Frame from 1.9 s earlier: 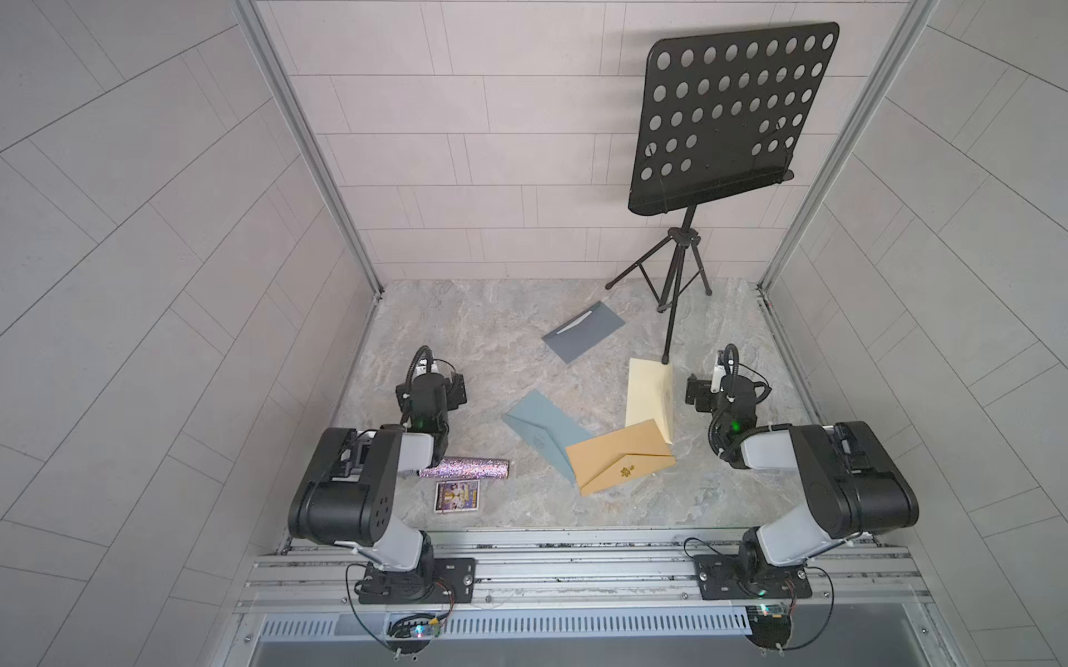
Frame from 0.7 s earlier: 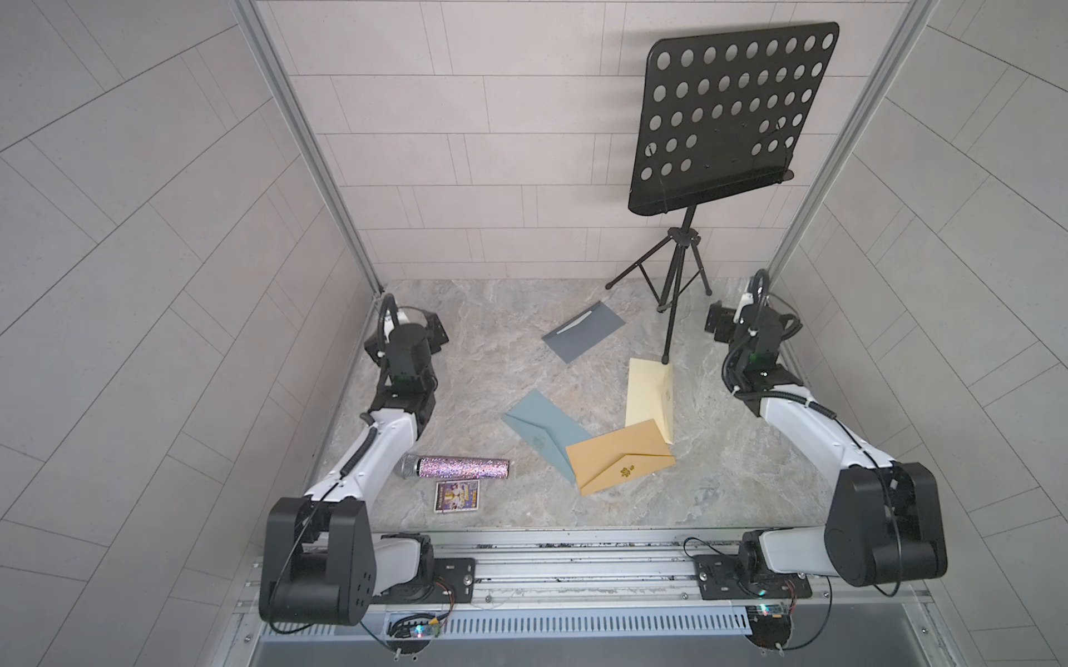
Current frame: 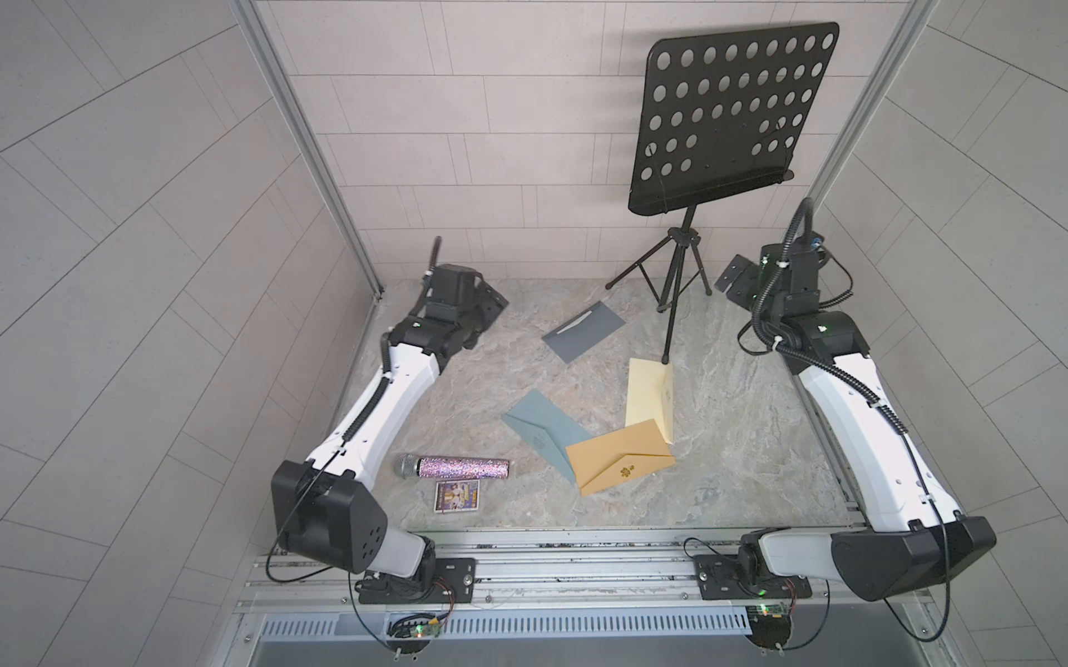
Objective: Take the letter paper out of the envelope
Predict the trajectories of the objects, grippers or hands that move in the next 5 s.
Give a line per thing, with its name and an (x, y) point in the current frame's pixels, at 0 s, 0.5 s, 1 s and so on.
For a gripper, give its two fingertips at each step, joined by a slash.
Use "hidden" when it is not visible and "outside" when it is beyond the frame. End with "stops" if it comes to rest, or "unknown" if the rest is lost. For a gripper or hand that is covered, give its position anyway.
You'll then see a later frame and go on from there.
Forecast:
tan kraft envelope: (621, 457) (621, 457) (621, 457) (621, 457) (621, 458) (619, 457) (619, 444) (624, 411) (615, 388) (600, 385) (596, 384)
left gripper: (469, 340)/(506, 302) (531, 417)/(556, 400) (529, 442)/(545, 427) (527, 459)/(541, 445) (530, 460)/(541, 447) (531, 460)/(541, 447) (533, 456)/(543, 444) (551, 418)/(559, 408) (584, 391)/(589, 383) (603, 382)/(608, 373) (612, 375)/(617, 367)
right gripper: (719, 285)/(766, 318) (678, 367)/(709, 389) (651, 410)/(698, 447) (627, 432)/(676, 480) (625, 447)/(659, 490) (629, 453)/(646, 479) (635, 435)/(643, 447) (642, 406)/(646, 414) (636, 383)/(639, 390) (623, 375)/(627, 381) (619, 371)/(623, 376)

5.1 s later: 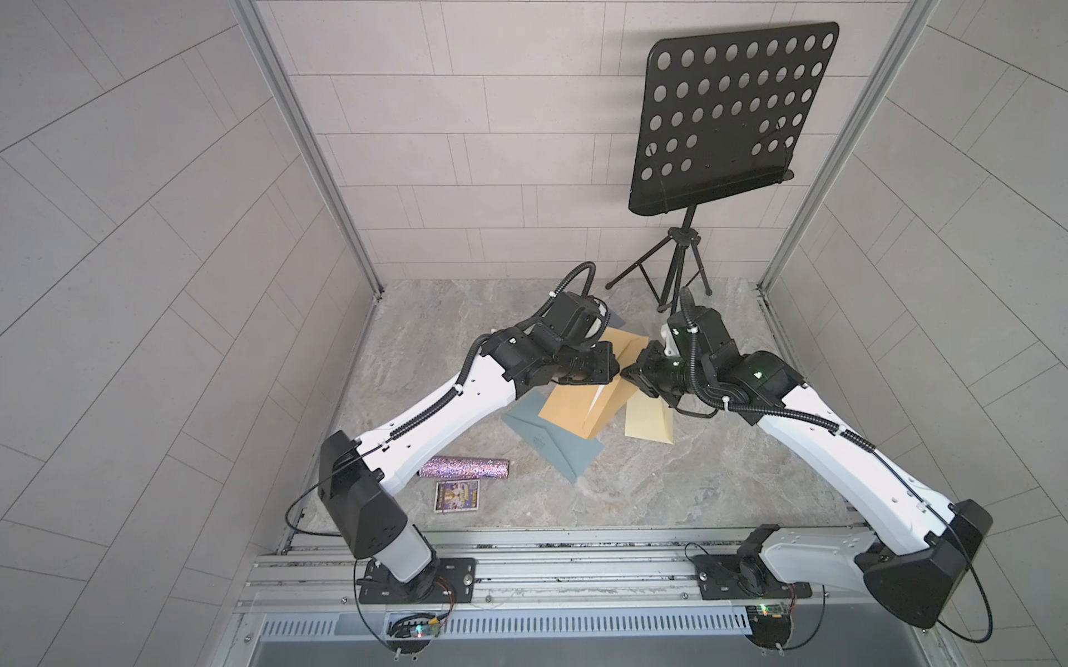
tan kraft envelope: (596, 384) (603, 387) (608, 389) (611, 390) (609, 390) (611, 388) (619, 388) (644, 376) (699, 351) (722, 325) (708, 317)
white letter paper with blue border: hidden hidden hidden (606, 387) (604, 387) (606, 385) (610, 383) (622, 371) (593, 375) (564, 393) (559, 383)
left gripper: (614, 374)/(619, 365) (615, 374)/(620, 365) (615, 376)/(620, 368) (612, 380)/(617, 372) (609, 393)/(622, 381) (606, 397)/(619, 385) (608, 389)/(614, 384) (619, 358)/(622, 352) (587, 360)/(591, 354) (557, 379)/(560, 374) (551, 368)/(554, 363)
right gripper: (619, 370)/(622, 375) (619, 370)/(622, 375) (619, 371)/(622, 376) (619, 374)/(622, 379) (624, 375)/(627, 380) (624, 375)/(628, 380) (631, 373)/(635, 378) (659, 361)/(662, 367) (711, 340)/(714, 346) (732, 320)/(736, 327) (722, 315)/(726, 322)

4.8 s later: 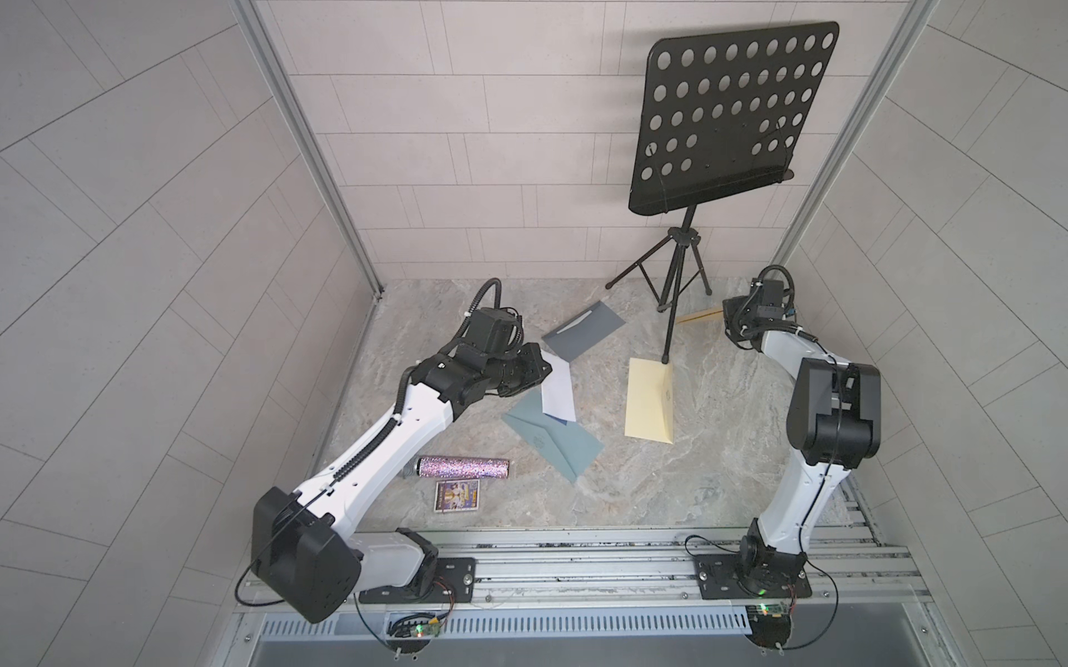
white letter paper with blue border: (557, 385) (562, 379) (564, 375) (580, 341) (595, 319) (600, 315) (601, 315) (602, 310) (604, 302) (609, 300) (610, 323)
left gripper: (549, 372)/(552, 367) (554, 362)/(557, 357) (556, 359)/(559, 354) (570, 324)/(574, 319) (583, 303)/(585, 298) (587, 300)/(589, 295) (587, 300)/(589, 295) (589, 296)/(590, 291) (592, 288)/(593, 283) (597, 285)/(599, 280) (586, 320)/(594, 292)
right gripper: (724, 308)/(728, 315) (719, 325)/(723, 332) (726, 323)/(734, 365) (697, 279)/(718, 326) (647, 293)/(660, 326) (628, 304)/(637, 330) (622, 306)/(631, 331) (615, 303)/(627, 332) (605, 298)/(616, 328) (599, 308)/(604, 315) (613, 333)/(618, 340)

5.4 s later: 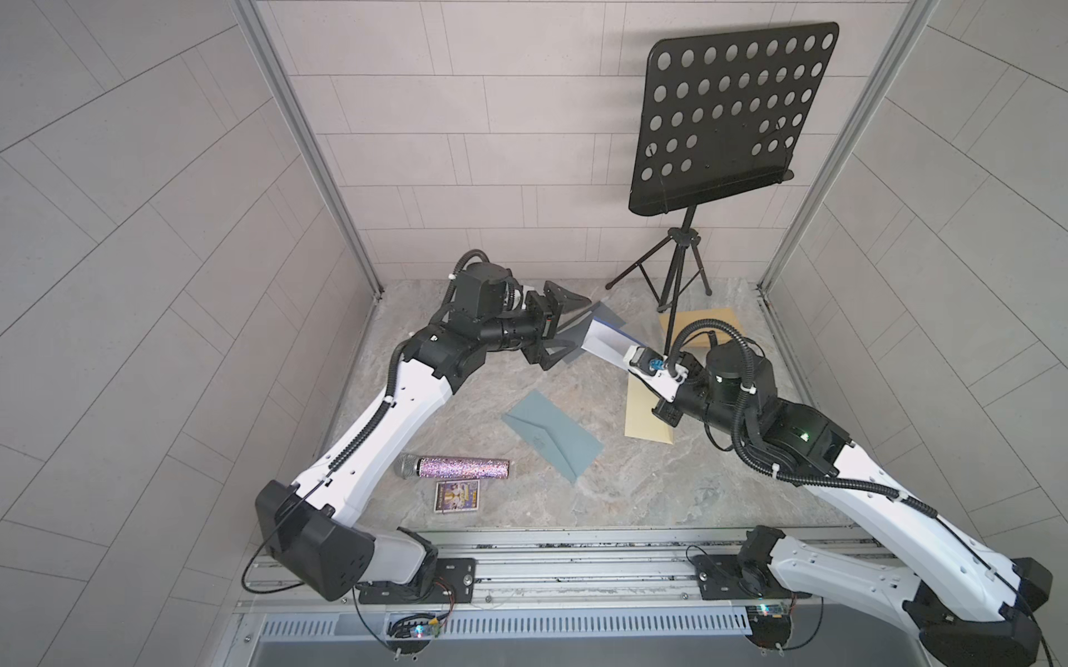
white letter paper with blue border: (611, 342) (605, 338) (599, 335) (597, 342) (574, 327) (531, 337) (504, 357) (495, 365) (465, 372) (429, 407) (422, 412)
left gripper: (577, 349)/(591, 302) (581, 350)/(592, 319) (582, 352)/(589, 337) (586, 345)/(587, 340) (561, 326)/(564, 322) (521, 329)/(525, 324) (501, 349)/(506, 344) (492, 360)/(498, 356) (462, 368)/(469, 364) (424, 401)/(431, 396) (415, 408)/(423, 402)
right gripper: (624, 354)/(629, 360) (617, 352)/(622, 359) (612, 352)/(617, 359) (612, 350)/(617, 359) (620, 342)/(633, 373) (628, 343)/(643, 383) (633, 348)/(647, 387) (635, 346)/(648, 384) (629, 344)/(643, 383) (615, 345)/(633, 385) (611, 346)/(630, 385)

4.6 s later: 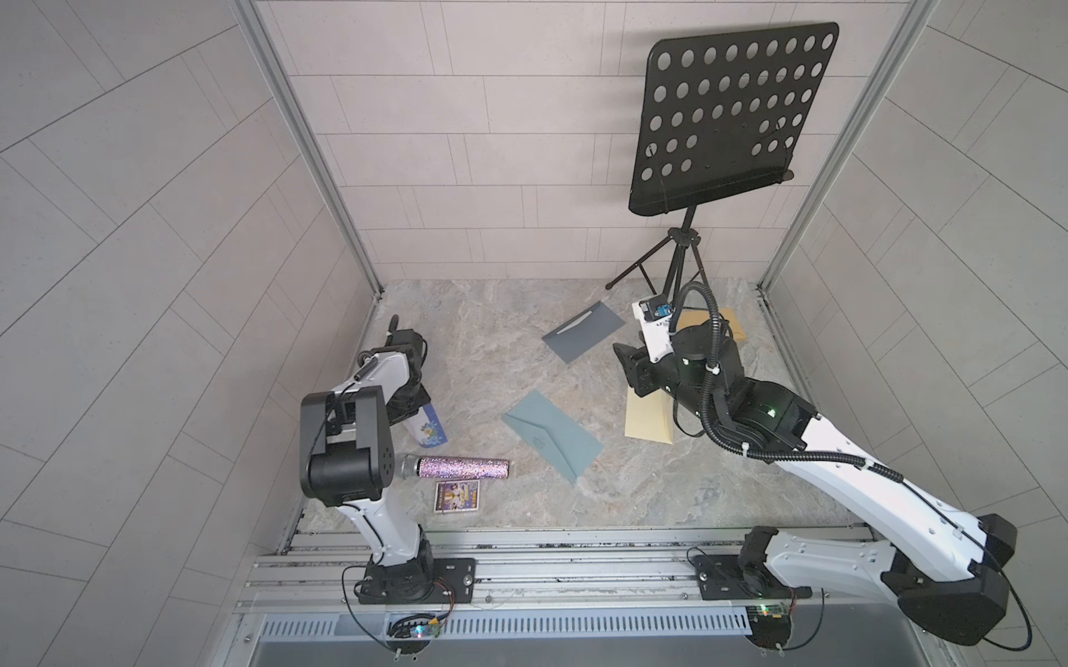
light blue envelope: (552, 435) (552, 435) (552, 435) (552, 435) (552, 435) (552, 435) (552, 435) (554, 437) (556, 439) (554, 418) (565, 383)
left gripper: (417, 410)/(424, 405) (415, 408)/(423, 402) (403, 414)/(423, 400) (388, 417)/(420, 397) (411, 413)/(455, 380) (482, 437)/(521, 393) (505, 446)/(538, 409) (512, 444)/(533, 421) (515, 440)/(525, 430) (522, 408)/(528, 402) (538, 367)/(542, 362)
right gripper: (612, 345)/(631, 385) (611, 346)/(630, 385) (610, 348)/(628, 386) (607, 352)/(625, 389) (604, 361)/(624, 394) (609, 378)/(629, 409) (616, 385)/(636, 415) (620, 383)/(639, 413) (621, 382)/(639, 412) (619, 384)/(639, 415) (600, 383)/(622, 421)

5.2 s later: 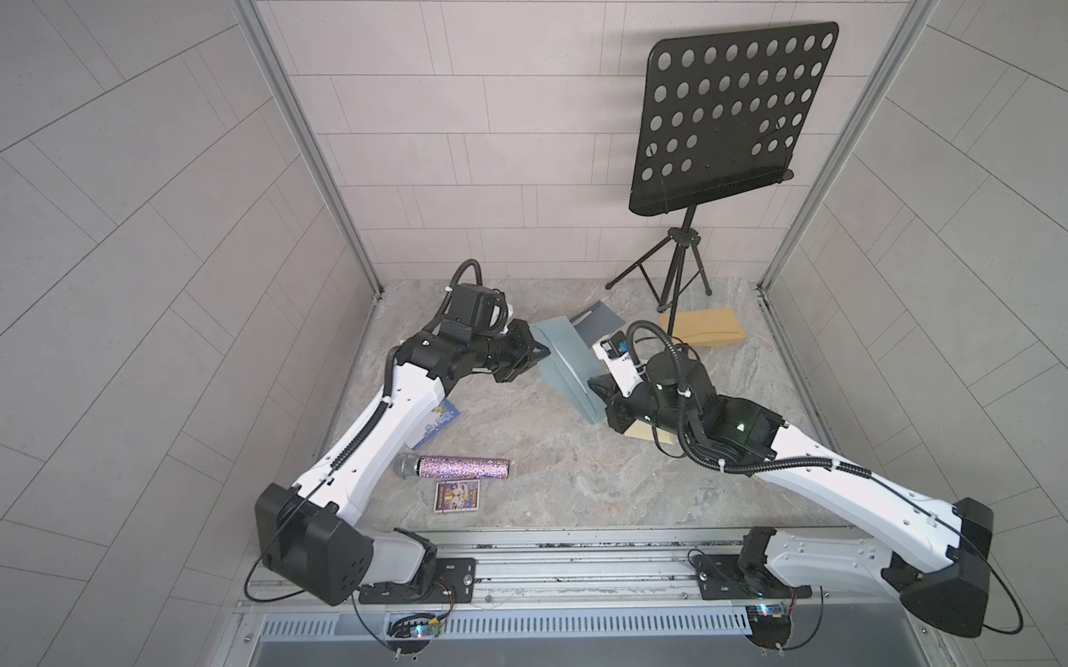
right gripper: (589, 382)/(611, 424) (576, 387)/(599, 425) (569, 384)/(591, 422) (572, 385)/(591, 422) (576, 385)/(593, 422) (576, 386)/(593, 422) (570, 388)/(588, 422) (565, 389)/(585, 421) (564, 389)/(581, 418) (567, 389)/(577, 407) (569, 382)/(577, 395)

